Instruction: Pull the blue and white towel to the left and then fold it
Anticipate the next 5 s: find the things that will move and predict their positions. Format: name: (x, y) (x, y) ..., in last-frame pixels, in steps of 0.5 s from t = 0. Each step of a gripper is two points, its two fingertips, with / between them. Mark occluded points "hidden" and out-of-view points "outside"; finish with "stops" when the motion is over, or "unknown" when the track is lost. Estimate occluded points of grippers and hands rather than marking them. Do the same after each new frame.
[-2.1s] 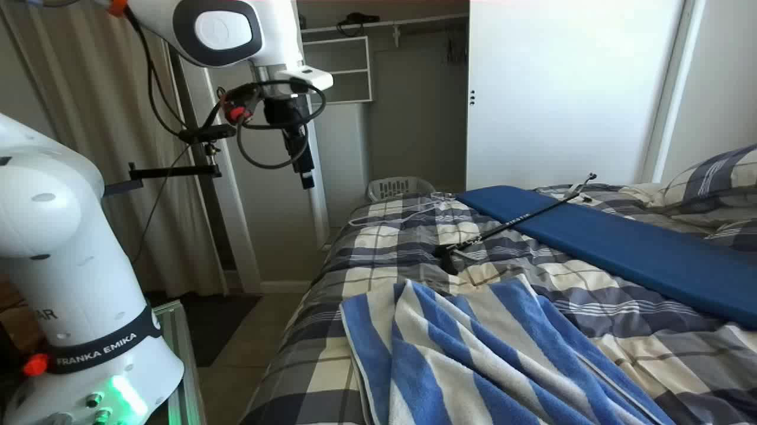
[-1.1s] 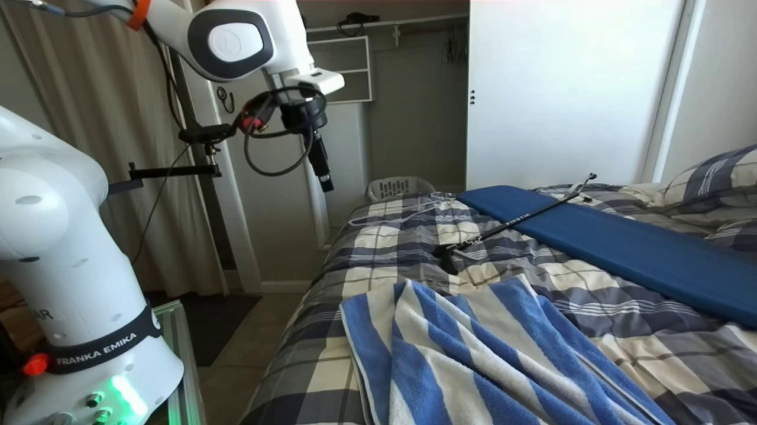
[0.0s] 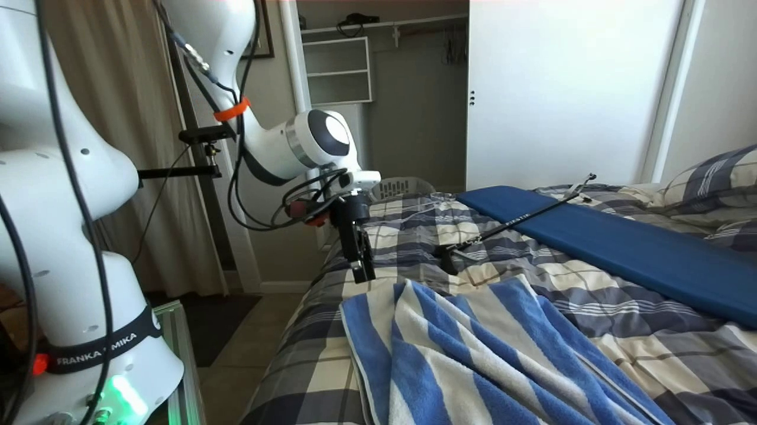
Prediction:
gripper: (364, 281)/(372, 279) (371, 291)/(377, 290) (375, 289)/(380, 289) (396, 279)/(393, 277) (409, 291)/(404, 286) (411, 304)/(408, 299) (413, 298)/(412, 297) (417, 281)/(416, 280) (411, 263)/(408, 262) stops

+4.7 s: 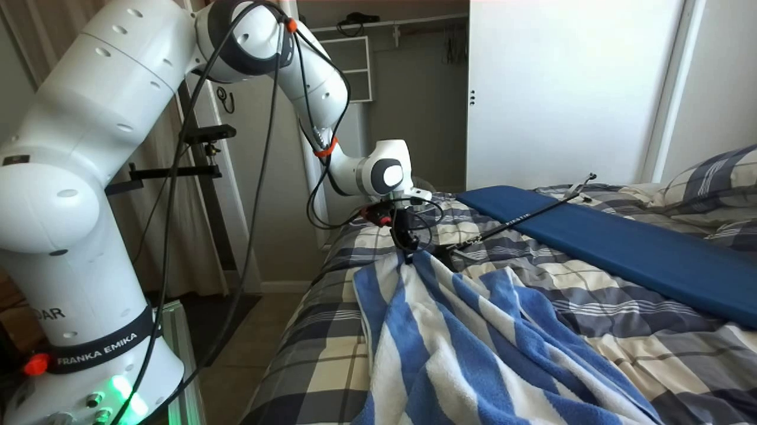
blue and white striped towel: (474, 355) (473, 351) (469, 341) (463, 329) (459, 321) (456, 317) (454, 314) (452, 311) (450, 307) stops
gripper: (409, 263)/(407, 262) (411, 255)/(407, 254) (401, 242)/(398, 241) (390, 227)/(387, 226) (382, 216)/(379, 214) (374, 207)/(371, 206) (373, 207)/(371, 206) (375, 195)/(373, 194) (383, 196)/(381, 196) (376, 200)/(378, 201) (373, 201)/(375, 202)

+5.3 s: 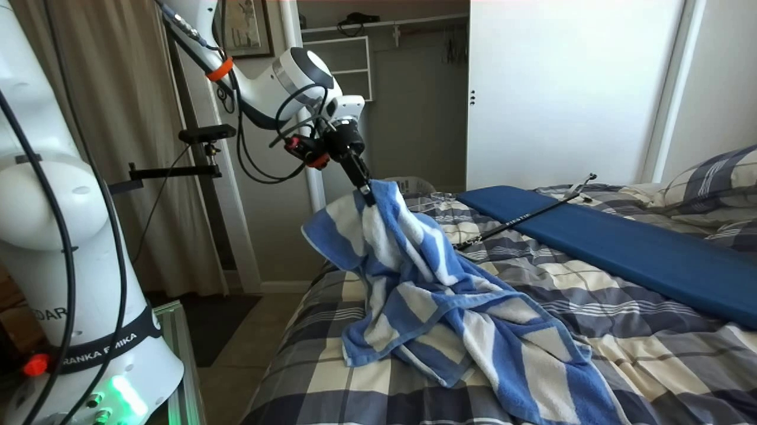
blue and white striped towel: (446, 305) (453, 316) (458, 321) (464, 326) (468, 331) stops
gripper: (376, 203)/(378, 204) (396, 235)/(399, 236) (405, 295)/(408, 294) (413, 332)/(416, 331) (413, 330)/(416, 329) (418, 296)/(423, 290) (415, 274)/(407, 266) (420, 260)/(399, 253) (411, 261)/(384, 256) stops

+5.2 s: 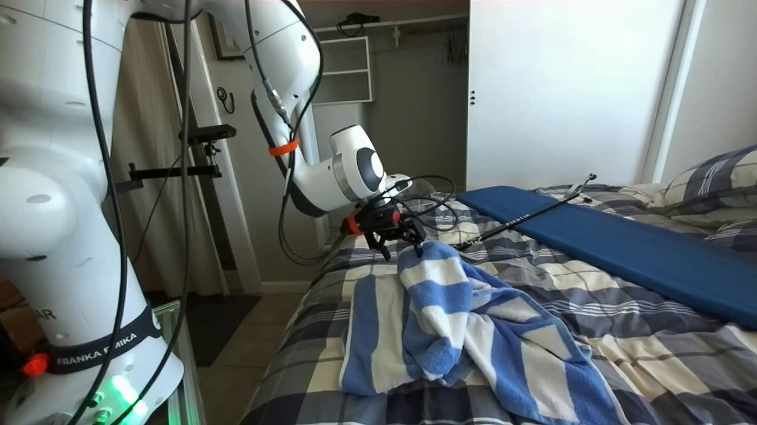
gripper: (420, 254)/(390, 258) (425, 258)/(401, 265) (421, 261)/(412, 263) (449, 231)/(446, 232) (518, 210)/(513, 212) (512, 212)/(508, 214) (560, 263)/(555, 263) (580, 361)/(575, 357) (622, 373)/(604, 357) (542, 267)/(518, 248) (447, 228)/(432, 213)

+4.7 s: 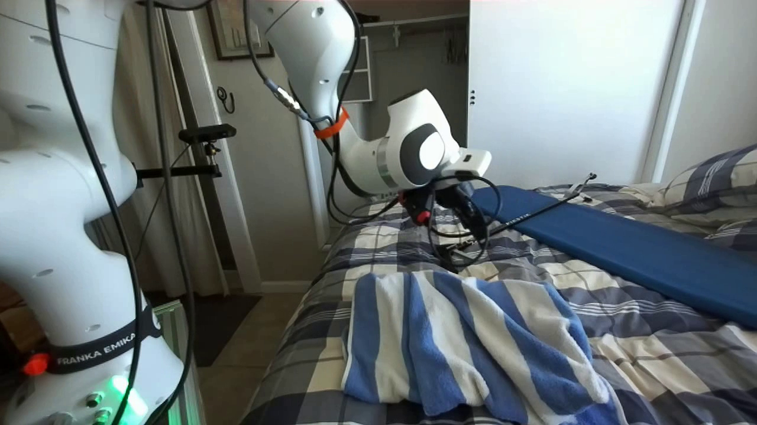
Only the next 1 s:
gripper: (487, 247)/(470, 228) (445, 200)/(428, 191) (445, 145)/(420, 150)

